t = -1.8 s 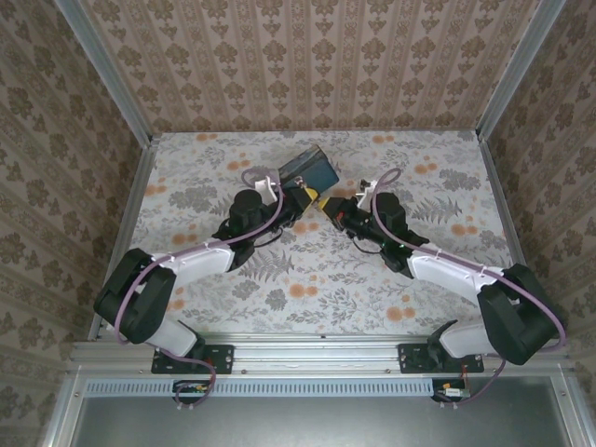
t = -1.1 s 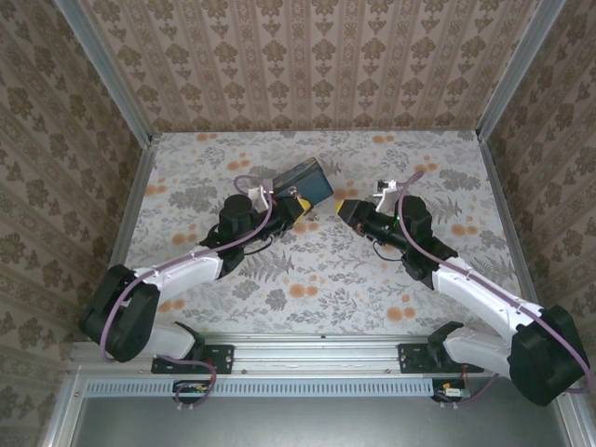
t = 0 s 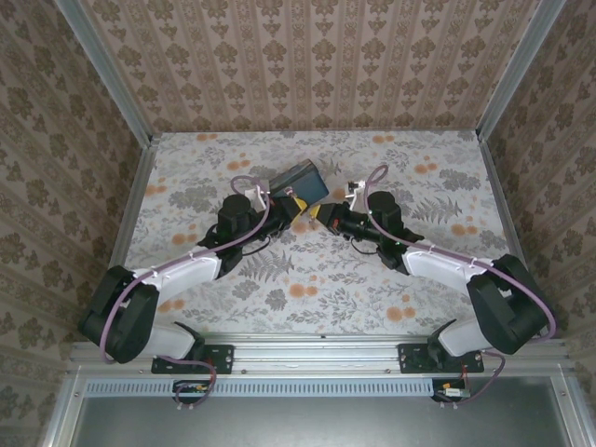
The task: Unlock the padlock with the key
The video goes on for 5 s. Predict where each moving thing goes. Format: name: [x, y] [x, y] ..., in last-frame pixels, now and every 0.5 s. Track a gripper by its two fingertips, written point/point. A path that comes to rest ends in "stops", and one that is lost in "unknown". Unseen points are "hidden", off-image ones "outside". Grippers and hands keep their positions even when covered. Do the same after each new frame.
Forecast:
blue Starry Night tin box: [299, 187] [298, 190] [290, 191] [291, 201] stops
small padlock: [296, 201] [295, 203] [288, 205] [288, 212] stops
small keys on a ring: [310, 218] [309, 217] [302, 220] [301, 226] stops
robot's left gripper: [304, 207]/[305, 206] [303, 206]/[304, 204] [294, 210]/[295, 209] [294, 216]/[295, 215] stops
robot's right gripper: [311, 213]/[311, 213] [310, 211]/[311, 212] [323, 223]/[330, 220] [302, 235]/[310, 225] [301, 230]/[308, 219] [298, 223]/[301, 219] [298, 222]/[299, 221] [299, 224]/[299, 224] [304, 224]/[311, 223] [304, 231]/[312, 222] [298, 233]/[305, 220]

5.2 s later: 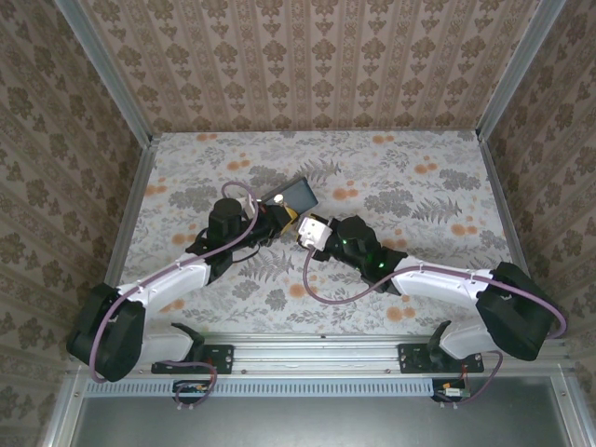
blue Starry Night tin box: [290, 201] [290, 201] [290, 201] [290, 200] [290, 196] [285, 198] [292, 204] [306, 208] [313, 216] [316, 225] [323, 225]
small padlock: [288, 212] [288, 212] [288, 212] [288, 212] [288, 209] [283, 211] [287, 217] [298, 226] [305, 240] [313, 248] [322, 254]
small keys on a ring: [300, 228] [299, 229] [299, 229] [299, 228] [299, 225] [295, 228] [298, 234] [305, 245] [308, 259] [314, 267] [327, 269]
robot's left gripper: [294, 216]/[295, 215] [294, 216]/[295, 215] [294, 217]/[295, 215] [295, 216]/[296, 214] [295, 212]/[296, 211] [290, 217]/[291, 215] [293, 225]/[294, 224] [304, 233]/[304, 233] [307, 245]/[308, 246] [315, 252]/[316, 252] [311, 244]/[318, 246]
robot's right gripper: [298, 232]/[304, 221] [299, 229]/[302, 222] [299, 227]/[302, 221] [300, 225]/[301, 223] [299, 223]/[300, 223] [295, 229]/[297, 230] [323, 231]/[333, 229] [316, 238]/[326, 237] [335, 236]/[347, 234] [335, 242]/[347, 240] [336, 245]/[348, 243]

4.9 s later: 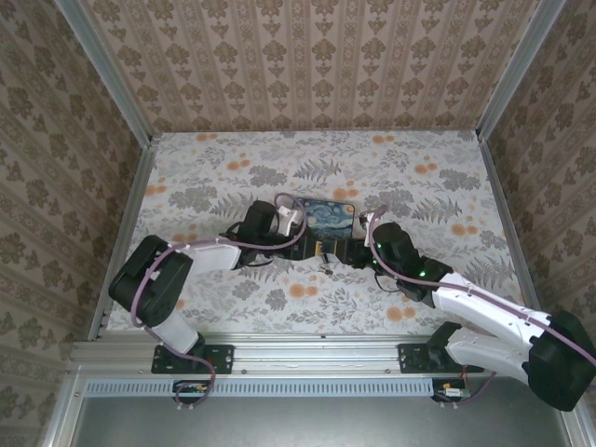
blue Starry Night tin box: [323, 225] [322, 225] [322, 225] [328, 221] [336, 218] [342, 215] [345, 212] [346, 210] [347, 209] [345, 210] [335, 213]
small padlock: [322, 253] [322, 257] [323, 257] [334, 253] [352, 245] [363, 239] [368, 230] [372, 220] [376, 213] [375, 212] [374, 209]
small keys on a ring: [327, 268] [328, 271] hidden hidden [353, 259] [355, 257] [360, 247] [365, 236] [370, 228] stops
robot's left gripper: [312, 249]/[319, 250] [292, 223]/[302, 223] [271, 207]/[283, 207] [286, 185]/[298, 186] [311, 199]/[322, 202] [318, 208]/[327, 212] [322, 211]/[330, 214] [322, 211]/[330, 214] [323, 212]/[332, 214] [321, 212]/[329, 214] [295, 209]/[306, 210]
robot's right gripper: [337, 244]/[348, 242] [328, 262]/[341, 259] [323, 258]/[331, 256] [338, 255]/[342, 254] [352, 249]/[355, 249] [360, 245]/[362, 245] [366, 229]/[368, 230] [369, 216]/[371, 217] [375, 207]/[380, 210] [375, 215]/[380, 219] [349, 202]/[358, 206]

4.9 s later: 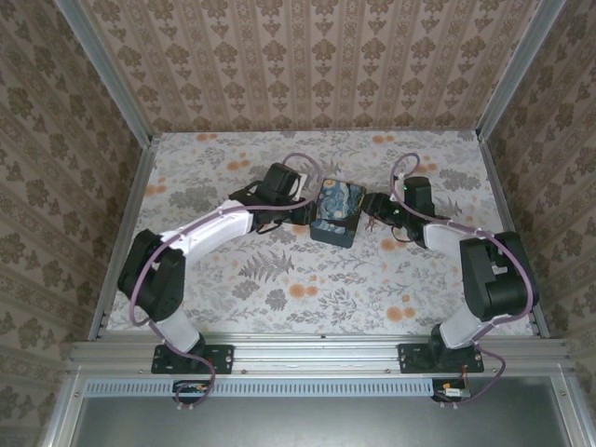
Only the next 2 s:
blue Starry Night tin box: [338, 213] [322, 214] [305, 214] [295, 214] [295, 214]
robot's left gripper: [302, 211]/[313, 213] [252, 215]/[265, 214] [188, 219]/[221, 214] [173, 221]/[206, 219] [176, 212]/[209, 210]
robot's right gripper: [361, 202]/[369, 206] [312, 212]/[321, 214] [384, 197]/[416, 200] [414, 208]/[446, 213] [398, 209]/[429, 209]

